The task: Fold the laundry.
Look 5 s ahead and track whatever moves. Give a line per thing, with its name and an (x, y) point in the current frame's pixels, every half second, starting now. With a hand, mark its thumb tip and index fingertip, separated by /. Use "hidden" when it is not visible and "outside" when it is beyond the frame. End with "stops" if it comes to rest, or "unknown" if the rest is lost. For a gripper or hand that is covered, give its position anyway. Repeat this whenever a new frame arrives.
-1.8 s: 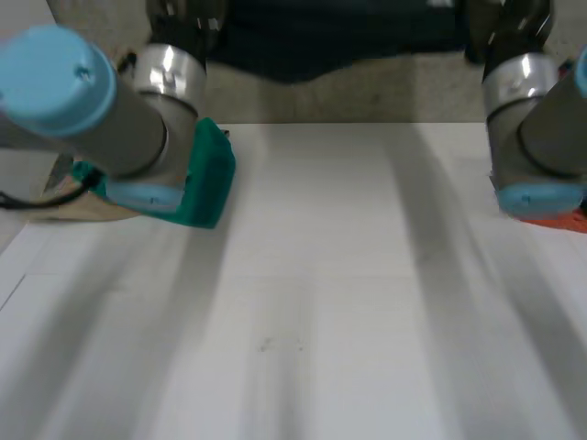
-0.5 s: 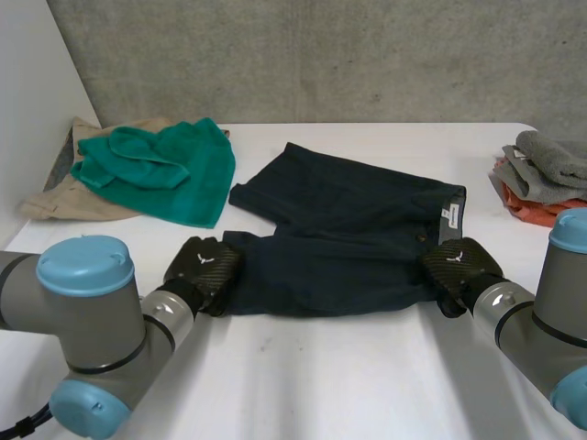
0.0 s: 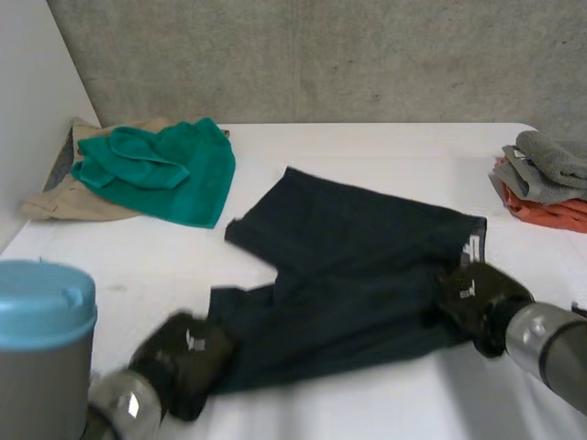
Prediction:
dark navy shorts: (344, 280) (353, 298) (378, 258) (375, 260) (378, 267) (374, 276) (344, 288) (343, 285) stops
left robot hand: (216, 378)/(234, 346) (275, 247)/(289, 222) (290, 188)/(301, 154) (283, 221)/(300, 155) (272, 238)/(294, 159) (261, 236)/(284, 144) (275, 208)/(297, 114) (314, 283)/(335, 211) (305, 291)/(332, 217) (300, 272)/(335, 174) (298, 281)/(338, 184)
right robot hand: (459, 325)/(438, 289) (477, 307)/(454, 278) (477, 238)/(458, 203) (477, 301)/(460, 236) (459, 280)/(444, 242) (397, 251)/(371, 205) (378, 282)/(318, 201) (410, 291)/(389, 214) (406, 292)/(386, 210) (406, 298)/(377, 204) (376, 353)/(346, 267)

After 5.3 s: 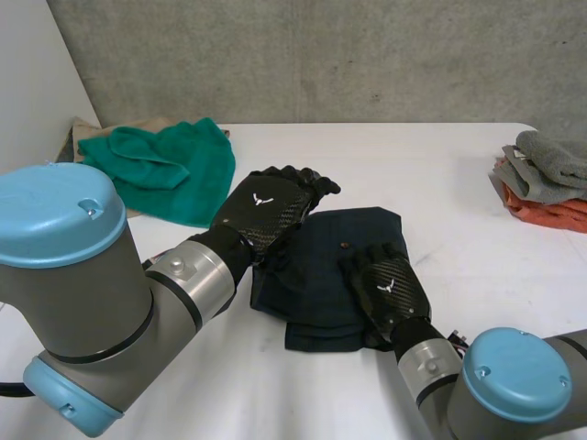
dark navy shorts: (338, 280) (353, 202) (372, 236) (374, 236) (372, 235) (382, 197) (445, 144) (548, 116) (548, 134) (548, 152) (548, 156)
left robot hand: (296, 285)/(338, 190) (306, 274)/(347, 174) (302, 275)/(342, 175) (302, 277)/(342, 176) (303, 279)/(344, 179) (310, 274)/(349, 169) (327, 265)/(372, 154) (344, 253)/(405, 139) (338, 228)/(395, 107) (332, 203)/(385, 75) (161, 174)/(182, 94)
right robot hand: (369, 339)/(344, 264) (387, 211)/(372, 159) (402, 261)/(381, 207) (411, 290)/(394, 213) (393, 282)/(373, 213) (397, 227)/(383, 165) (409, 174)/(402, 117) outside outside outside (438, 270)/(393, 182)

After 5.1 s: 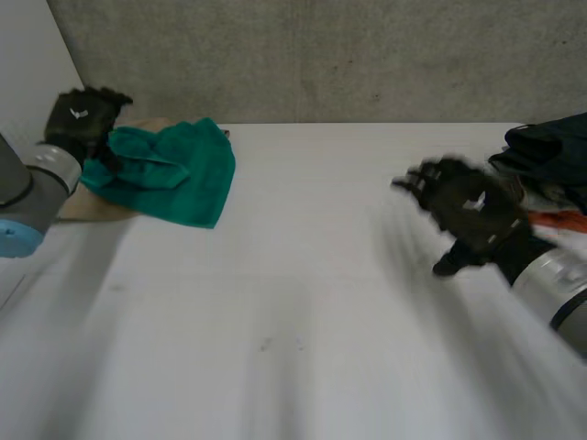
green towel: (161, 171) (161, 171) (161, 171) (161, 171) (171, 172) (219, 187) (269, 250) (289, 275) (311, 257) (353, 266) (353, 268)
left robot hand: (118, 168)/(131, 100) (128, 179)/(140, 143) (128, 151)/(138, 104) (145, 170)/(155, 130) (181, 187)/(193, 153) (267, 199)/(283, 157) (224, 209)/(238, 140) (173, 248)/(190, 190) (197, 277)/(216, 237) (313, 345)/(354, 259) (202, 252)/(230, 177)
right robot hand: (438, 270)/(393, 182) (434, 325)/(389, 242) (437, 324)/(392, 240) (436, 324)/(391, 240) (440, 320)/(395, 236) (457, 307)/(417, 219) (466, 317)/(427, 225) (405, 371)/(372, 273) (430, 313)/(407, 246) (468, 188)/(451, 154) (478, 309)/(438, 225)

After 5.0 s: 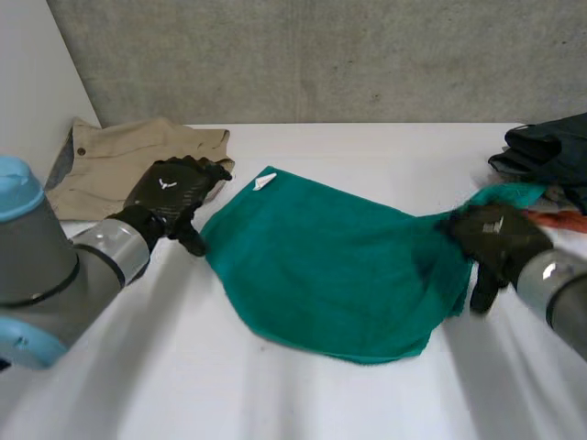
green towel: (353, 268) (360, 264) (359, 269) (358, 275) (361, 247) (364, 219) (367, 191) (365, 261) (330, 82) (321, 227) (358, 289)
left robot hand: (202, 252)/(230, 177) (225, 266)/(243, 235) (224, 271)/(242, 226) (223, 277)/(241, 218) (194, 232)/(208, 180) (165, 187)/(175, 141) (136, 142)/(142, 103) (179, 211)/(186, 179) (131, 57)/(136, 29) (160, 258)/(164, 235) (139, 325)/(159, 284)
right robot hand: (478, 309)/(438, 225) (431, 332)/(409, 289) (433, 285)/(403, 230) (436, 238)/(397, 170) outside outside outside (495, 234)/(475, 206) (512, 64)/(495, 23) (472, 284)/(449, 250) (527, 295)/(501, 267)

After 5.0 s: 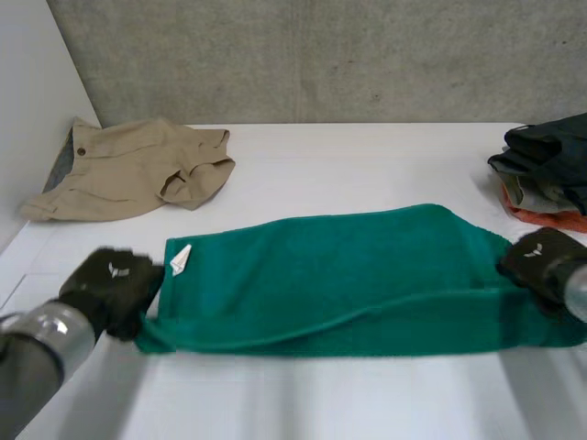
green towel: (358, 289) (329, 137) (311, 103) (312, 219) (324, 225) (345, 270) (349, 284) (349, 277) (352, 277) (413, 285) (368, 288)
left robot hand: (139, 325)/(159, 284) (122, 171)/(129, 141) (125, 126)/(126, 102) (150, 226)/(153, 200) (141, 243)/(147, 216) (149, 279)/(162, 246) (166, 265)/(180, 228) (194, 269)/(205, 191) (185, 284)/(195, 197) (184, 281)/(194, 192) (189, 259)/(200, 165)
right robot hand: (527, 295)/(501, 267) (506, 159)/(485, 117) (485, 138)/(469, 96) (479, 260)/(464, 233) (525, 264)/(504, 232) (545, 273)/(517, 241) (510, 242)/(486, 210) (502, 239)/(471, 171) (545, 302)/(515, 246) outside (257, 238)/(231, 270)

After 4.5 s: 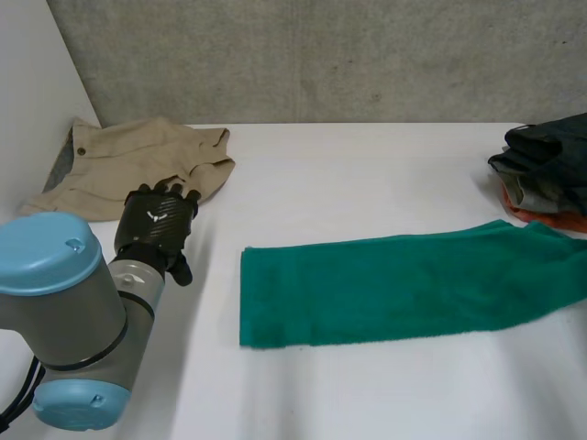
green towel: (413, 285) (368, 288) (350, 289) (343, 289) (325, 295) (316, 301) (312, 305) (306, 302) (303, 291) (299, 270) (372, 148)
left robot hand: (184, 281)/(194, 192) (189, 259)/(200, 165) (230, 277)/(246, 191) (255, 308)/(278, 224) (263, 278)/(285, 180) (301, 303)/(315, 211) (271, 345)/(288, 258) (294, 265)/(335, 166) (299, 278)/(333, 177) (295, 268)/(335, 167) (301, 249)/(351, 136)
right robot hand: outside (257, 238)/(231, 270) (348, 286)/(321, 269) (405, 302)/(381, 251) (370, 277)/(342, 211) (377, 309)/(346, 227) (390, 313)/(352, 240) (339, 372)/(291, 290) (330, 337)/(302, 280) (334, 301)/(305, 255) (401, 153)/(382, 107)

